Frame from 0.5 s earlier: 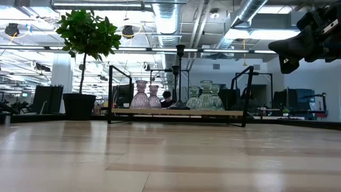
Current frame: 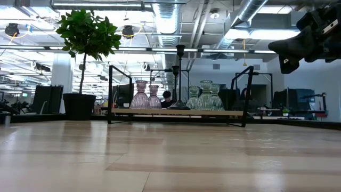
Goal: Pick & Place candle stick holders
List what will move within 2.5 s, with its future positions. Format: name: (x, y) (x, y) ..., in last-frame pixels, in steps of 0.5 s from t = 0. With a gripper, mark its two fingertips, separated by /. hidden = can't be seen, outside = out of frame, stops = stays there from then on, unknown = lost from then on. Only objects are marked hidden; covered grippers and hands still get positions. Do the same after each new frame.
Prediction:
left gripper: outside outside (38, 37)/(43, 36) (39, 53)/(43, 51) (40, 68)/(44, 66) (40, 84)/(44, 82)

